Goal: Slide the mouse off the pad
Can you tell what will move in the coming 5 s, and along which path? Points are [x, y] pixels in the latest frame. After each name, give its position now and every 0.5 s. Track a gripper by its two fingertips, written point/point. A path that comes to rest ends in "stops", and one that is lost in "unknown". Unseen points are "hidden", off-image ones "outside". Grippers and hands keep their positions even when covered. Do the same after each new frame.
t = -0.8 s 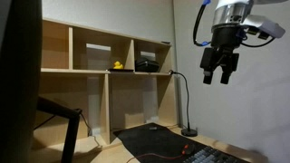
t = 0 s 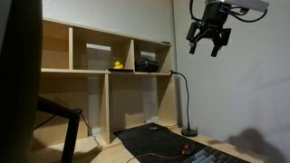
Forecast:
gripper: [212, 56]/[193, 53] [215, 65]/[195, 64] [216, 93]/[195, 94] [214, 94]/[193, 93] [208, 110]/[188, 106] [206, 116]/[188, 112] [203, 127]/[186, 121] [209, 134]/[192, 129] [201, 143]/[185, 137] [199, 141]/[184, 135] [196, 147]/[182, 139]

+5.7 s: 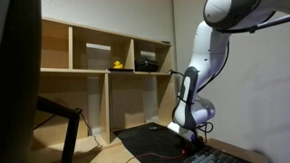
black mouse with red cable: [188, 149] [191, 147] [193, 146] [200, 144] [214, 142] [219, 145] [229, 148] [236, 148] [231, 148] stops
gripper: [197, 153]/[183, 145] [196, 152]/[185, 146] [193, 150]/[185, 144] [204, 145]/[198, 139] [221, 146]/[216, 139] [225, 149]/[220, 142] [237, 153]/[233, 145] [244, 153]/[240, 145] [237, 153]/[233, 145] [236, 155]/[231, 145] [242, 157]/[234, 146]

